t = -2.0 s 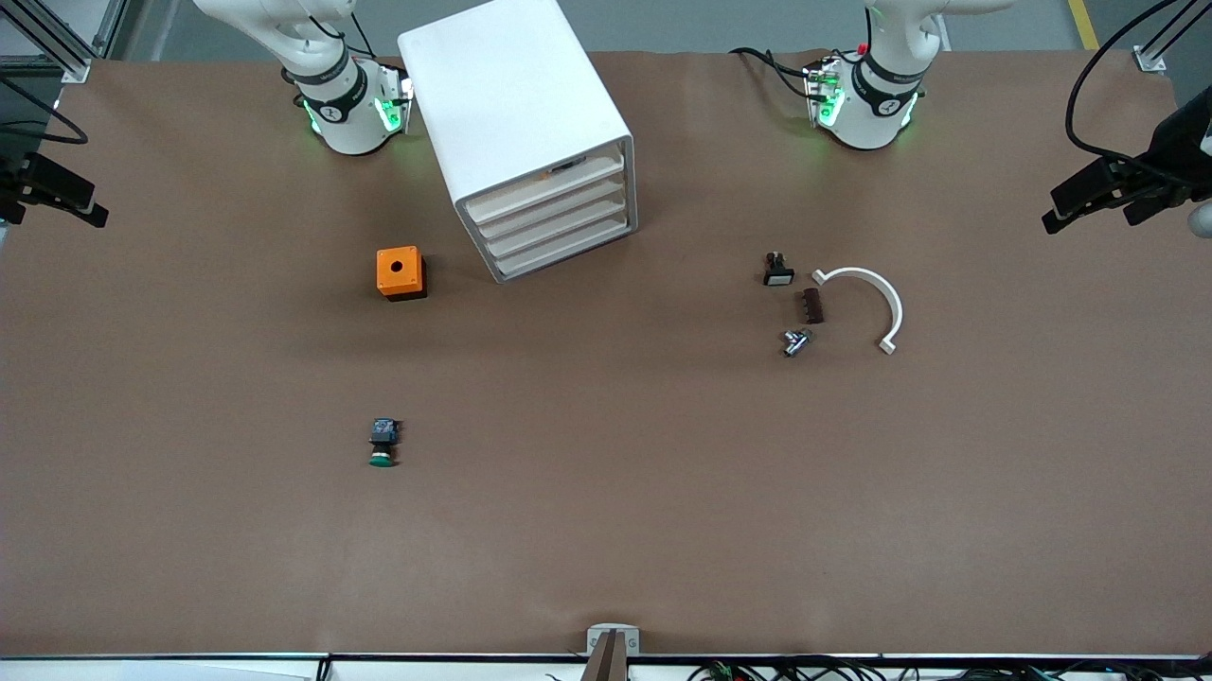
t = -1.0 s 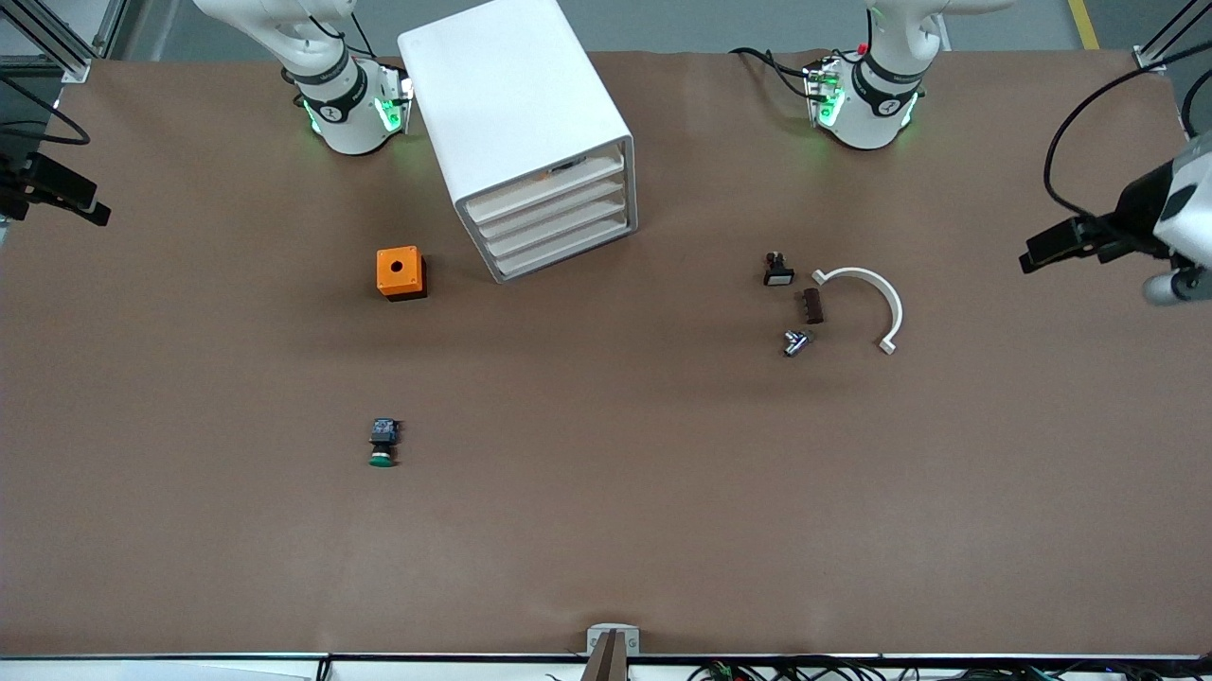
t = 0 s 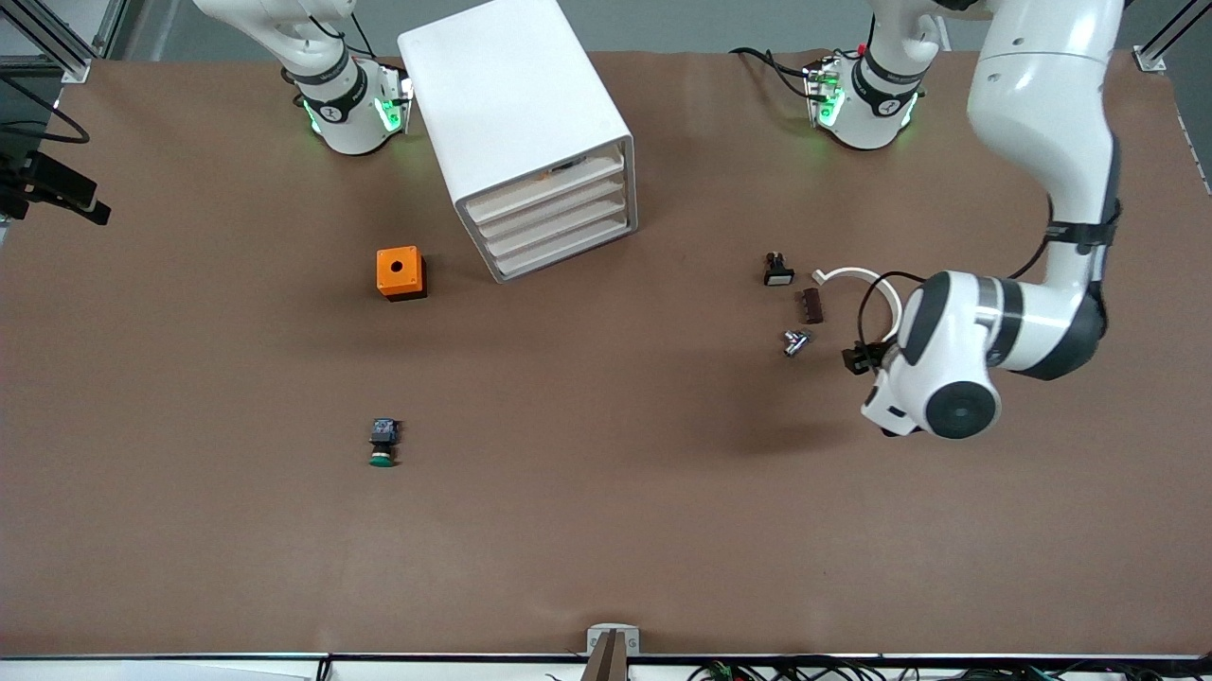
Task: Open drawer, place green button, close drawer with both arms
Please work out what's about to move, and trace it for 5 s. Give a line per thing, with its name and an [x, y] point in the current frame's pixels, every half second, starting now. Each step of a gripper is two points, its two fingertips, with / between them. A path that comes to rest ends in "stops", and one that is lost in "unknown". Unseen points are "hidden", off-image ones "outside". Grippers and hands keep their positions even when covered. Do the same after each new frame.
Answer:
green push button: [384, 443] [384, 443] [384, 443] [384, 443] [384, 443] [384, 443] [384, 443] [384, 443] [384, 443] [384, 444] [398, 422]
white drawer: [532, 178] [532, 178] [532, 178] [532, 178] [532, 178] [532, 178] [532, 178] [532, 178] [534, 181] [543, 197] [552, 217]
robot's left gripper: [859, 345]/[915, 330] [747, 308]/[788, 272] [680, 307]/[695, 259] [644, 303]/[641, 266] [617, 268]/[614, 251] [600, 241]/[598, 228] [588, 219]/[586, 206] [583, 203]/[582, 197] [587, 204]/[586, 202] [599, 229]/[598, 226] [617, 260]/[617, 256]
robot's right gripper: [28, 212]/[105, 217] [31, 213]/[107, 218] [31, 213]/[107, 217] [61, 230]/[136, 232] [115, 315]/[181, 320] [264, 378]/[322, 386] [333, 426]/[385, 432] [347, 446]/[396, 452] [354, 438]/[402, 445] [370, 430]/[407, 435] [381, 418]/[402, 422]

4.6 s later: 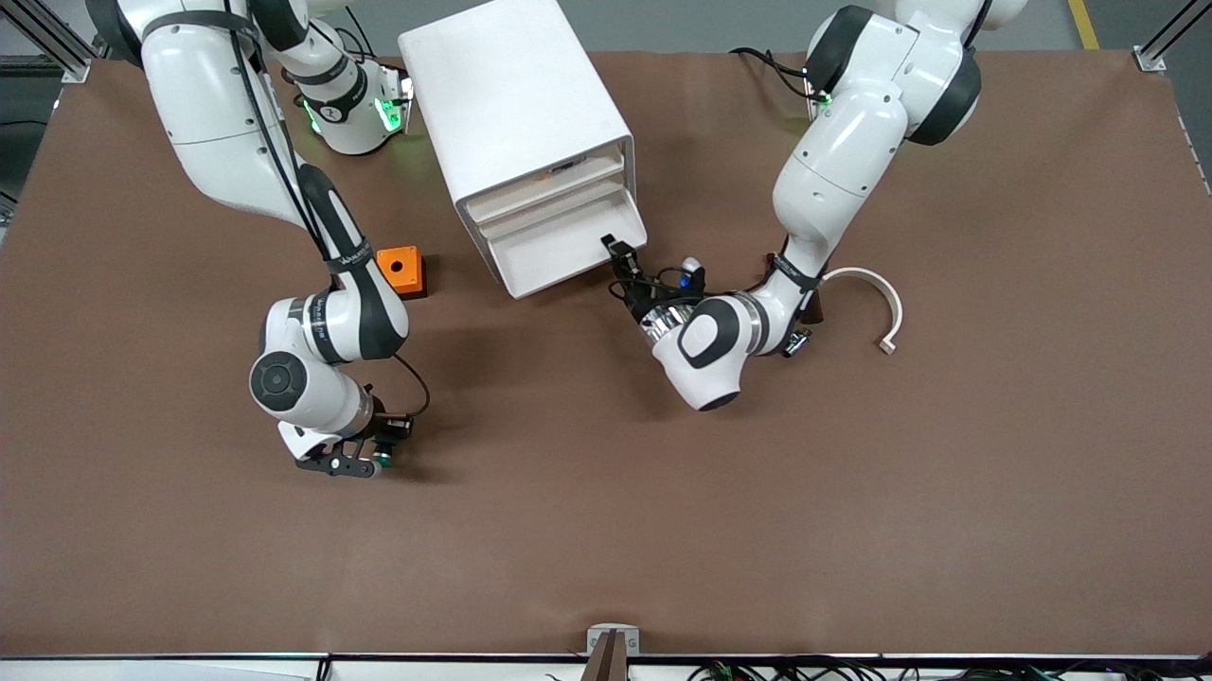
green push button: [384, 445] [404, 413] [433, 377] [519, 312] [572, 267] [578, 276] [578, 278] [578, 278] [578, 278] [578, 278] hidden
white drawer: [547, 206] [554, 221] [561, 235] [561, 235] [561, 235] [561, 235] [561, 235] [561, 235] [561, 235] [561, 235] [555, 224]
robot's left gripper: [605, 239]/[604, 237] [621, 265]/[620, 262] [624, 278]/[623, 260] [632, 313]/[643, 274] [643, 342]/[672, 298] [657, 392]/[693, 353] [681, 424]/[722, 390] [665, 409]/[710, 379] [620, 377]/[666, 354] [592, 345]/[639, 326] [561, 309]/[608, 291]
robot's right gripper: [379, 429]/[403, 432] [381, 410]/[402, 415] [442, 350]/[462, 362] [531, 292]/[548, 307] [583, 252]/[596, 269] [586, 258]/[598, 276] [574, 259]/[603, 295] [460, 307]/[515, 326] [255, 318]/[322, 322] [116, 289]/[183, 291] [74, 287]/[147, 288]

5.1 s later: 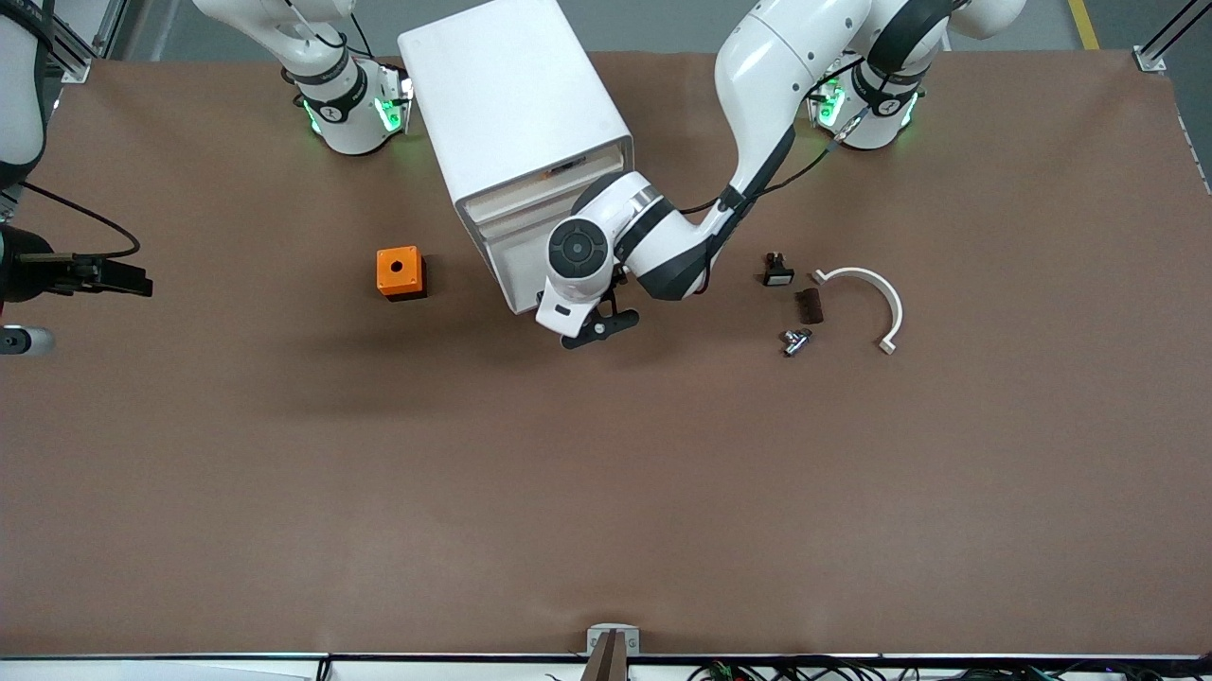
white drawer: [553, 219] [544, 201] [535, 184] stops
robot's left gripper: [558, 304]/[604, 286] [548, 284]/[593, 265] [533, 262]/[576, 241] [532, 255]/[574, 233] [537, 277]/[580, 252] [602, 295]/[654, 266] [809, 229]/[873, 214] [966, 241]/[1038, 235] [997, 244]/[1072, 238] [1016, 248]/[1090, 242] [1056, 230]/[1134, 222]
robot's right gripper: [74, 287]/[147, 288] [67, 287]/[141, 289] [1, 270]/[85, 274] [1, 250]/[77, 254] [11, 232]/[90, 230] [23, 221]/[100, 219] [13, 218]/[93, 217] [11, 219]/[91, 218] [10, 219]/[90, 219] [3, 226]/[85, 226] [8, 227]/[87, 229]

